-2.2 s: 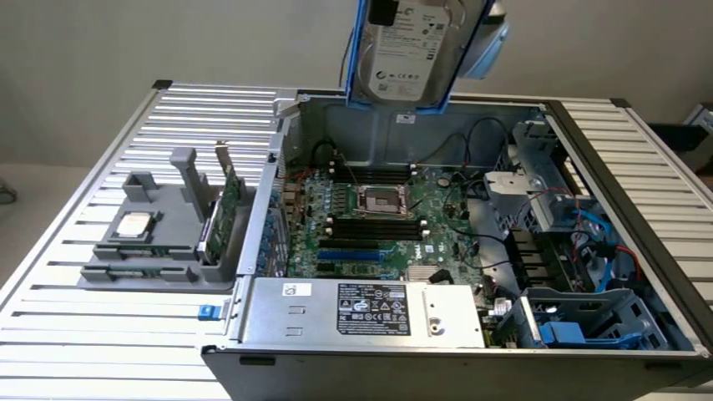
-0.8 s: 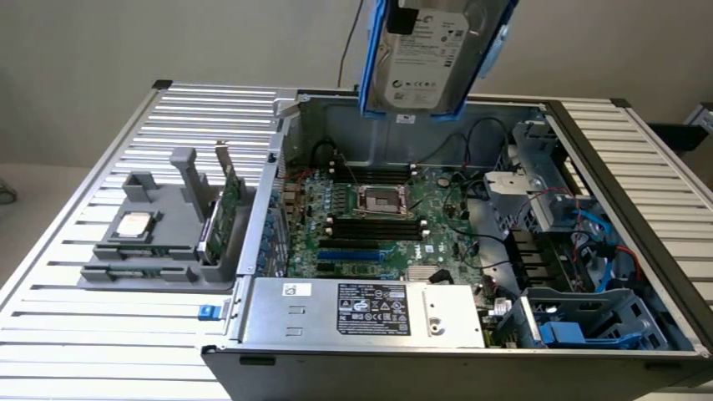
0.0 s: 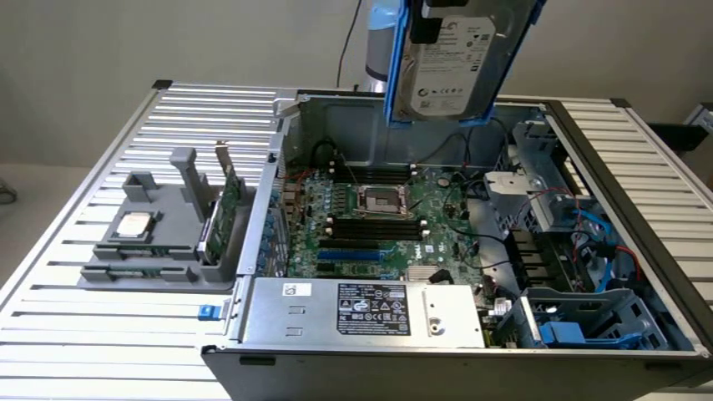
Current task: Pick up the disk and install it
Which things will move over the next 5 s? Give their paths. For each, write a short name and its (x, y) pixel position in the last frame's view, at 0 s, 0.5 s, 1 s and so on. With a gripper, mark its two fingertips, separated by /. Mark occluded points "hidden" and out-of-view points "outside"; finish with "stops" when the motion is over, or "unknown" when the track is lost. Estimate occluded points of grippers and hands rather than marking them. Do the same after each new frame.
hard disk in blue caddy: (458, 52) (476, 59) (495, 65) (513, 71) (540, 80) (570, 91) (599, 101) (625, 113) (639, 122) (646, 129) (652, 136)
gripper: (418, 26)/(424, 43) (430, 33)/(436, 49) (445, 41)/(453, 59) (467, 51)/(476, 69) (491, 60)/(502, 80) (520, 70)/(531, 90) (551, 79)/(565, 101) (583, 89)/(598, 111) (604, 97)/(621, 120) (612, 105)/(630, 129) (618, 112)/(636, 137)

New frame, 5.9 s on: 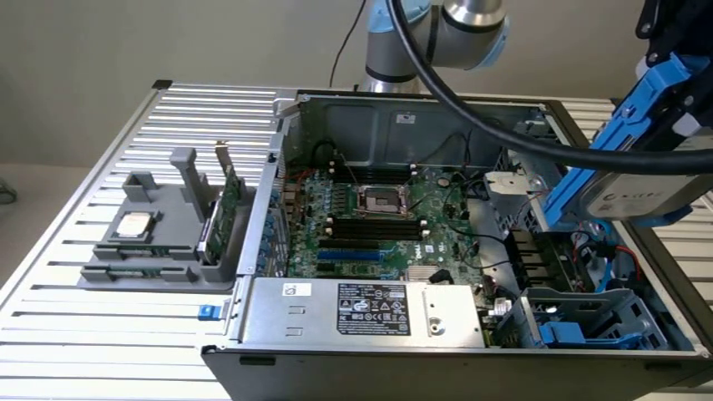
hard disk in blue caddy: (664, 148) (670, 156) (676, 169) (682, 188) (689, 199) (696, 211) (701, 221) (695, 226) (690, 231) (680, 228) (679, 227)
gripper: (627, 122)/(644, 149) (633, 130)/(650, 158) (639, 144)/(656, 173) (645, 160)/(664, 191) (654, 171)/(673, 202) (664, 181)/(685, 212) (668, 191)/(690, 222) (666, 199)/(688, 230) (658, 202)/(679, 232) (648, 200)/(669, 229) (647, 199)/(667, 228)

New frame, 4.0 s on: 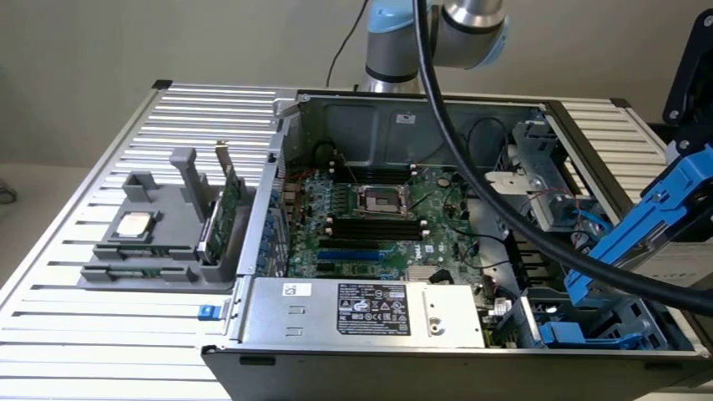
hard disk in blue caddy: (690, 231) (680, 228) (679, 227) (678, 227) (678, 227) (678, 227) (671, 225) (658, 224) (647, 228) (639, 234) (635, 239)
gripper: (658, 202)/(679, 232) (648, 200)/(669, 229) (647, 199)/(667, 228) (647, 199)/(667, 228) (647, 199)/(667, 228) (647, 199)/(667, 228) (642, 197)/(661, 225) (629, 196)/(647, 223) (618, 201)/(635, 227) (609, 207)/(625, 233) (606, 213)/(621, 238)

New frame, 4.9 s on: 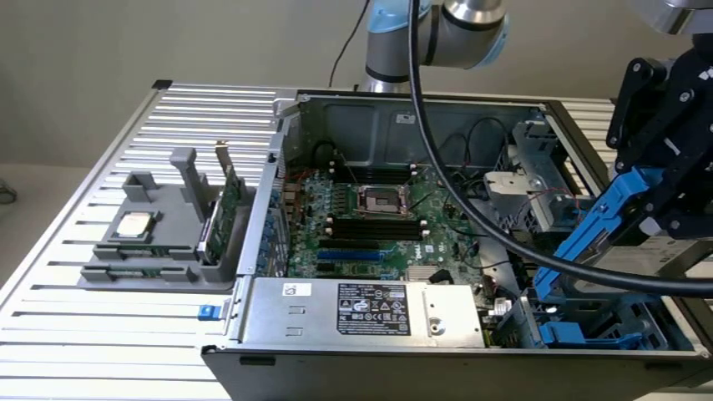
hard disk in blue caddy: (635, 238) (633, 244) (633, 249) (636, 253) (637, 256) (635, 258) (634, 260) stops
gripper: (606, 212)/(621, 237) (606, 216)/(621, 242) (604, 220)/(619, 245) (609, 224)/(624, 250) (610, 228)/(626, 254) (609, 230)/(624, 256) (609, 232)/(624, 258) stops

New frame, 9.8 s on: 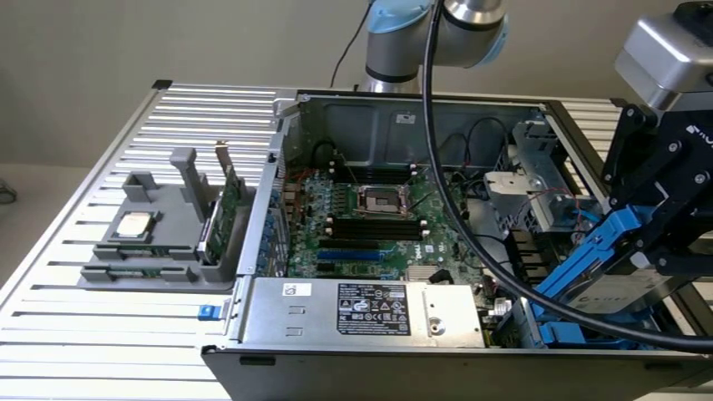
hard disk in blue caddy: (624, 270) (622, 268) (621, 267) (619, 266) (605, 282) (590, 297) (575, 312) (569, 319) stops
gripper: (600, 242)/(614, 267) (601, 242)/(614, 267) (601, 242)/(614, 267) (598, 236)/(618, 272) (595, 225)/(626, 282) (592, 212)/(637, 291) (592, 206)/(642, 294) (592, 206)/(642, 294) (592, 203)/(646, 296) (592, 204)/(644, 296) (593, 216)/(633, 288)

